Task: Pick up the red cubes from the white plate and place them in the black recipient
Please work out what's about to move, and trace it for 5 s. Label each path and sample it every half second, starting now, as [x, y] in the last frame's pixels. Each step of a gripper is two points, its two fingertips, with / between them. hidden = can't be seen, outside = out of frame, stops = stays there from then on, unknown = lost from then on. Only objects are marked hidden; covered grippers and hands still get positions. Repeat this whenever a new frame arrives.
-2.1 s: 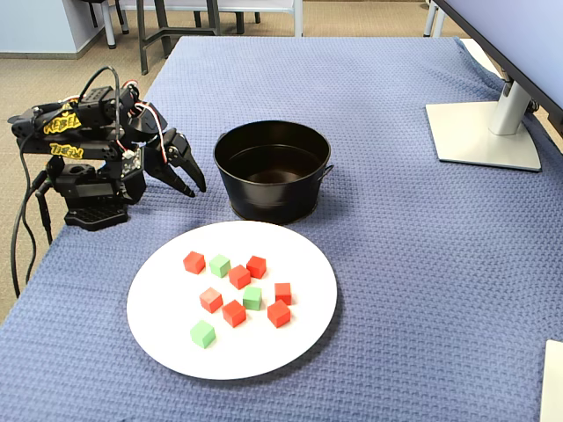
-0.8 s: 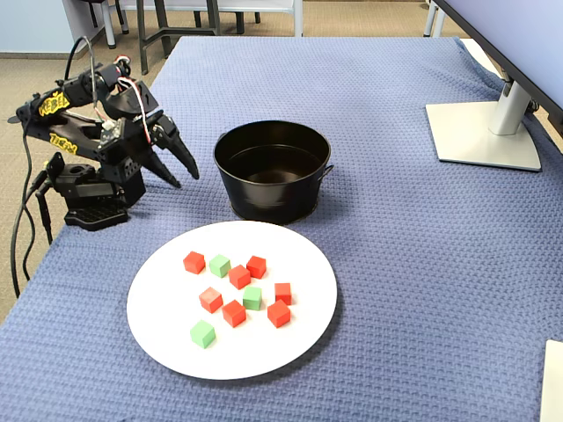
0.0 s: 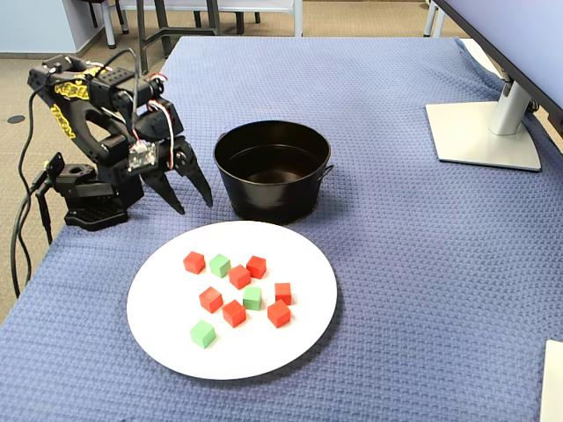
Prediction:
red cube: [194, 262] [194, 262] [194, 262] [193, 262] [194, 248] [230, 189] [267, 178] [274, 175] stops
gripper: [187, 217]/[200, 213] [191, 235]/[205, 233] [192, 258]/[204, 260] [193, 263]/[200, 266] [188, 260]/[190, 261] [234, 176]/[237, 176] [261, 142]/[282, 135] [240, 219]/[261, 220] [248, 257]/[269, 261] [249, 267]/[267, 272] [252, 271]/[255, 271]

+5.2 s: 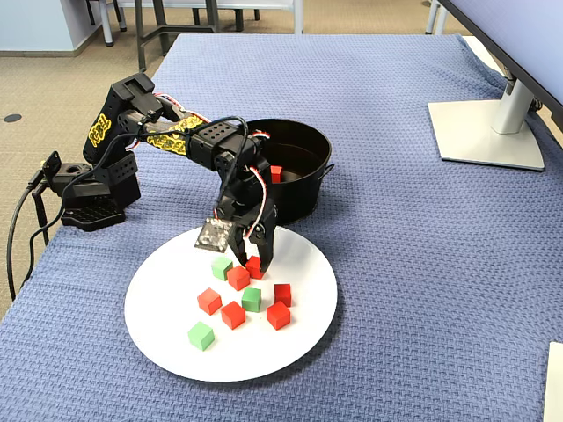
red cube: [255, 267] [266, 178] [269, 173] stops
red cube: [239, 277] [239, 277] [239, 277] [239, 277] [238, 278] [240, 277] [242, 275] [240, 276] [238, 277] [235, 243] [240, 170]
gripper: [253, 270]/[255, 270] [260, 185]/[263, 185] [273, 136]/[290, 130] [228, 218]/[253, 214] [210, 279]/[232, 282] [231, 289]/[256, 288] [233, 279]/[254, 268] [225, 288]/[245, 278] [232, 291]/[240, 286] [233, 271]/[237, 270] [240, 170]/[242, 168]

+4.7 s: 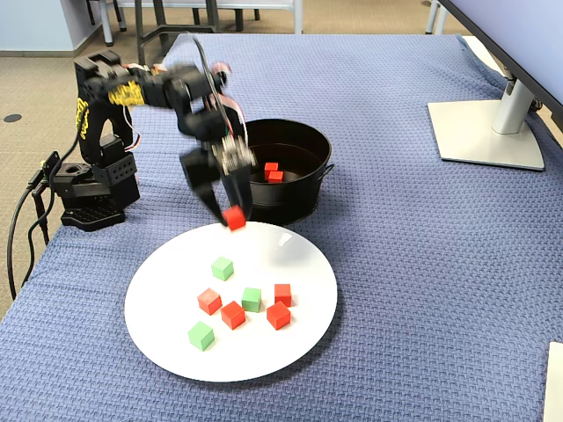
red cube: [234, 218] [245, 137] [259, 185] [259, 185] [259, 185] [259, 185] [259, 185] [259, 185] hidden hidden hidden
red cube: [210, 301] [210, 301] [210, 301] [210, 301] [210, 301] [212, 298] [216, 291] [220, 284] [230, 254] [245, 208] [256, 171]
gripper: [232, 230]/[235, 229] [244, 145]/[247, 143] [233, 179]/[259, 168] [187, 273]/[213, 261] [192, 292]/[212, 278] [199, 309]/[216, 296] [201, 317]/[212, 309] [197, 318]/[199, 316] [247, 221]/[250, 219] [260, 135]/[267, 128] [260, 199]/[286, 187]

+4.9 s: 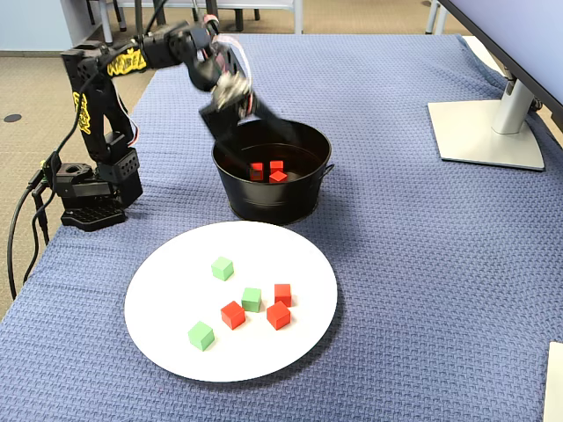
red cube: [282, 295] [282, 295] [282, 295] [282, 295] [282, 295] [279, 295] [273, 245] [266, 162] hidden hidden hidden
gripper: [265, 177]/[293, 160] [262, 260]/[284, 256] [267, 276]/[287, 275] [270, 284]/[289, 284] [276, 296]/[295, 295] [278, 300]/[287, 299] [277, 285]/[279, 285] [265, 171]/[268, 170] [270, 142]/[297, 129] [240, 249]/[265, 247] [245, 296]/[271, 283]

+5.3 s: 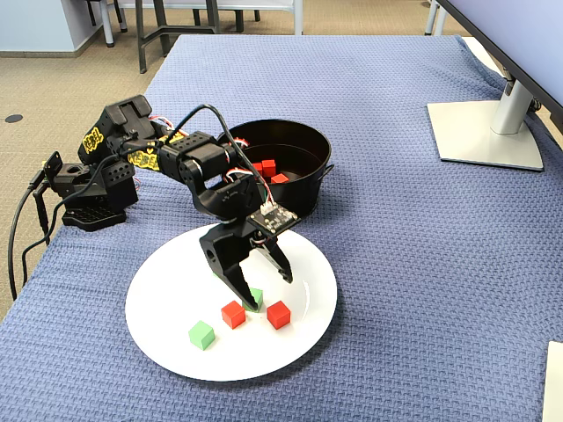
red cube: [280, 182] [280, 182] [280, 182] [280, 182] [280, 182] [280, 182] [291, 177] [299, 174] stops
red cube: [279, 315] [279, 315] [279, 315] [278, 316] [274, 259] [268, 152] hidden hidden hidden hidden hidden
gripper: [261, 311]/[284, 295] [267, 330]/[288, 315] [271, 335]/[290, 322] [278, 332]/[281, 330] [276, 296]/[279, 294] [274, 150]/[276, 147] [267, 121]/[284, 105] [268, 185]/[294, 167] [242, 293]/[272, 277] [240, 350]/[265, 335] [235, 364]/[256, 351]

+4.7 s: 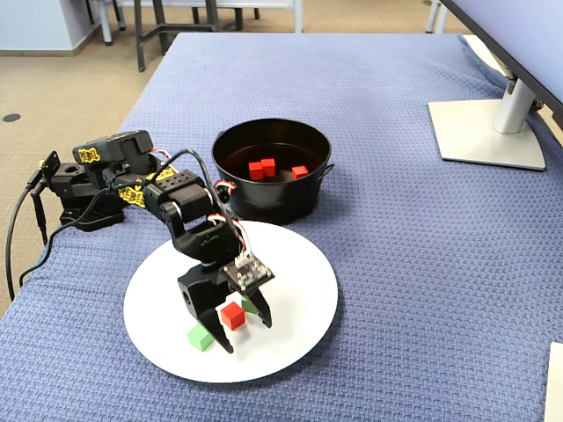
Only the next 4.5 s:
gripper: [238, 354]/[262, 340] [233, 361]/[253, 349] [235, 337]/[255, 326] [240, 328]/[259, 318] [235, 326]/[255, 315] [230, 330]/[250, 320] [227, 334]/[245, 324] [226, 332]/[236, 327] [227, 327]/[235, 322] [235, 314]/[238, 313]

